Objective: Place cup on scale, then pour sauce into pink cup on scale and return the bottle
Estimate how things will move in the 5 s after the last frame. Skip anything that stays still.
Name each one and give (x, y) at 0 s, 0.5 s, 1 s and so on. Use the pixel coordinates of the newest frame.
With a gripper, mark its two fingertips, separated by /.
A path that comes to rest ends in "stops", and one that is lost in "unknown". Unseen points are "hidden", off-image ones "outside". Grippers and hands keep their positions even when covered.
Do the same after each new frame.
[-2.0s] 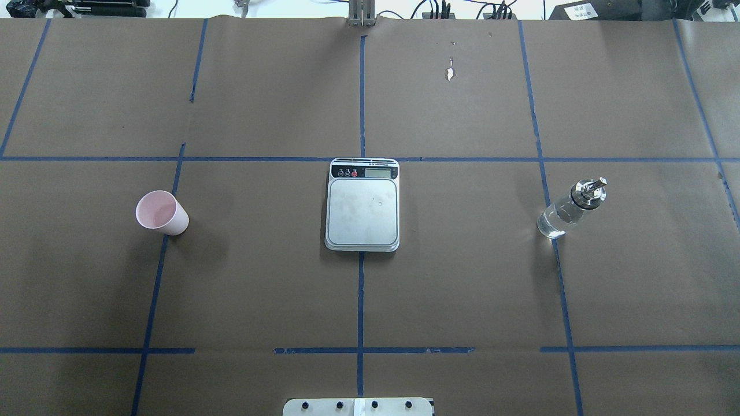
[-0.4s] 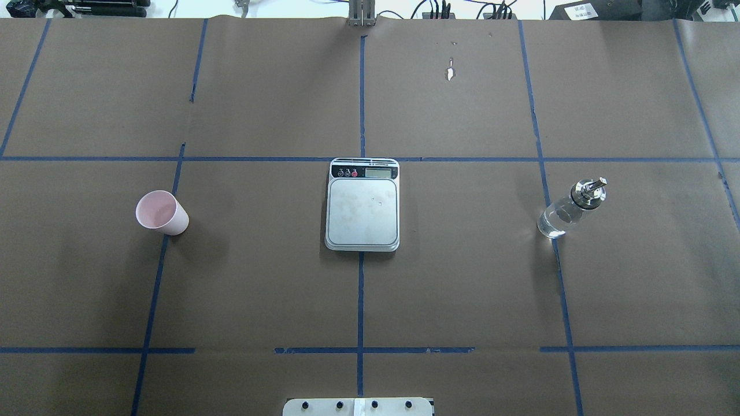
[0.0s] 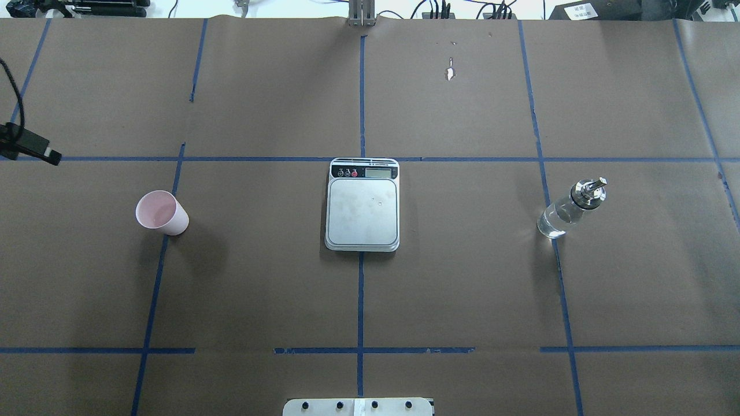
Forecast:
pink cup: (163, 214) (163, 214) (163, 214) (164, 216) (193, 206) (273, 180) (331, 182) (352, 190) (356, 194) stops
robot's left gripper: (15, 159)/(54, 164) (97, 198)/(138, 199) (114, 214)/(154, 217) (132, 221)/(149, 222) (165, 209)/(166, 209) (253, 188)/(254, 188) (317, 185)/(318, 185) (331, 196)/(333, 196) (336, 199)/(339, 199) (335, 199)/(347, 197) (337, 201)/(350, 198)

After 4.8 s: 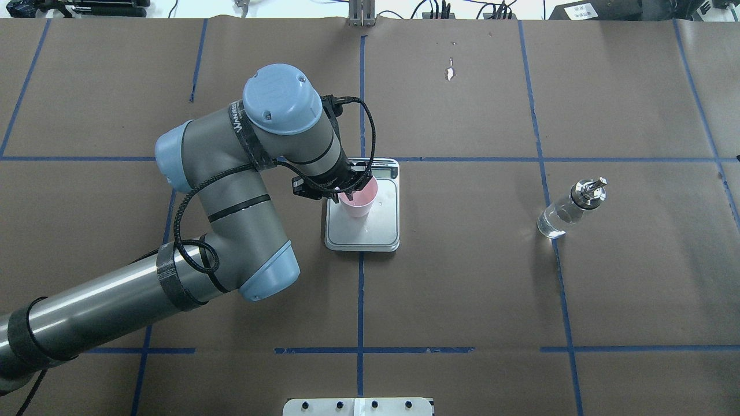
robot's left gripper: (336, 199)/(348, 197) (338, 203)/(351, 200) (295, 184)/(317, 179) (243, 145)/(268, 137) (237, 137)/(262, 128) (245, 136)/(270, 127) (248, 138)/(274, 128) (248, 142)/(275, 132) stops
robot's right gripper: outside outside (736, 159)/outside (700, 148)/(727, 141) (627, 166)/(653, 159) (647, 202)/(670, 191) (617, 248)/(637, 229) (578, 268)/(602, 249) (567, 262)/(596, 246) (559, 249)/(594, 238) (555, 236)/(596, 229)

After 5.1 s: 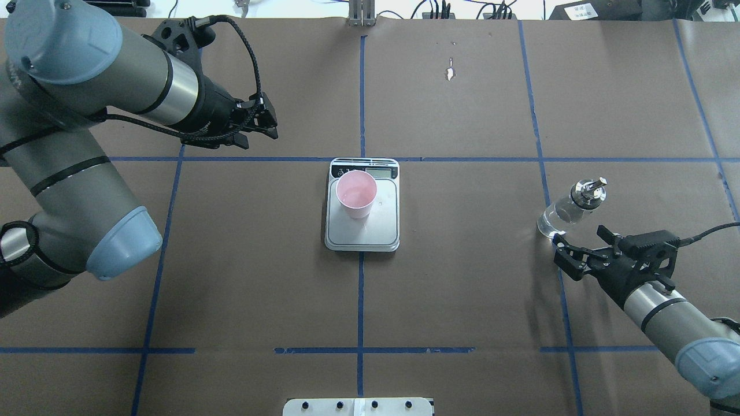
clear glass bottle with metal spout: (570, 209) (570, 209) (570, 209) (570, 209) (571, 208) (572, 208) (572, 206) (573, 202) (573, 198) (562, 191) (526, 177)
robot's right gripper: (554, 235)/(596, 228) (555, 226)/(597, 222) (555, 225)/(597, 221) (540, 225)/(582, 222) (540, 225)/(582, 222) (544, 224)/(586, 220) (548, 214)/(589, 212) (544, 206)/(581, 205) (548, 201)/(578, 200) (541, 188)/(572, 183) (508, 179)/(538, 173)

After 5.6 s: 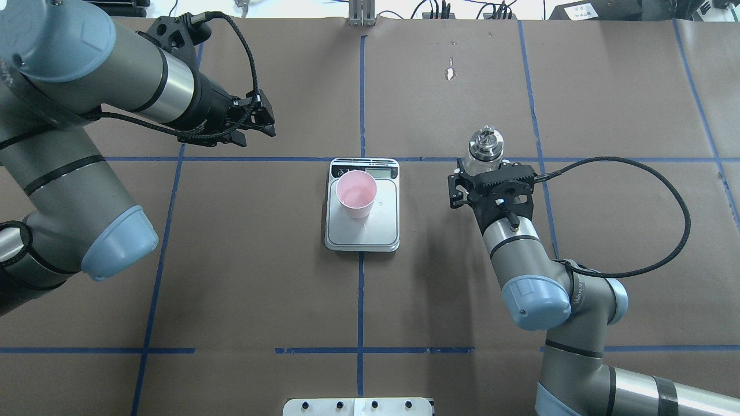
clear glass bottle with metal spout: (481, 159) (465, 153) (448, 150) (445, 151) (441, 149) (439, 152) (437, 156) (436, 159) (436, 159) stops
robot's right gripper: (458, 159)/(490, 153) (447, 156)/(479, 146) (435, 154)/(466, 140) (439, 157)/(466, 139) (444, 150)/(462, 127) (442, 153)/(455, 129) (443, 156)/(450, 132) (446, 158)/(449, 135) (447, 156)/(447, 133) (446, 153)/(444, 130) (446, 150)/(441, 127)

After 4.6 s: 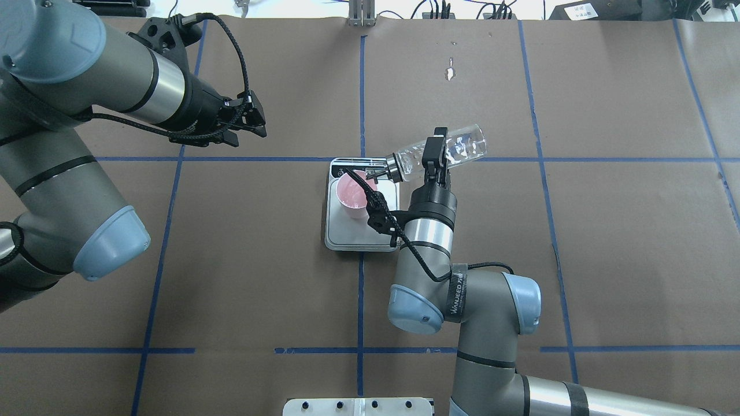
clear glass bottle with metal spout: (434, 155) (433, 154) (431, 152) (429, 149) (432, 153) (440, 160) (451, 167) (462, 170) (481, 176) (502, 180) (519, 179)
robot's right gripper: (445, 152)/(442, 128) (446, 149)/(440, 126) (443, 148)/(439, 124) (440, 146)/(440, 122) (440, 150)/(446, 127) (442, 159)/(456, 138) (448, 168)/(469, 149) (450, 170)/(477, 155) (469, 175)/(500, 165) (486, 178)/(517, 171) (499, 177)/(530, 173)

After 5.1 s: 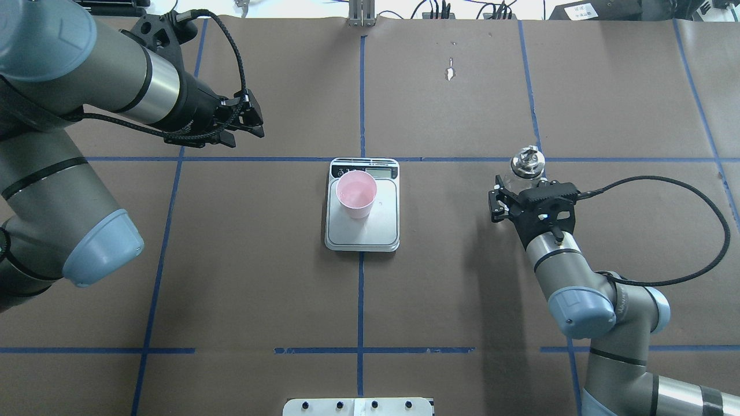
clear glass bottle with metal spout: (520, 179) (551, 185) stops
robot's right gripper: (502, 178)/(532, 173) (527, 182)/(557, 181) (530, 182)/(559, 181) (533, 183)/(562, 183) (529, 185)/(567, 184) (528, 187)/(571, 186) (528, 197)/(571, 195) (535, 216)/(578, 212) (558, 235)/(602, 229) (600, 246)/(643, 239) (625, 232)/(667, 228)

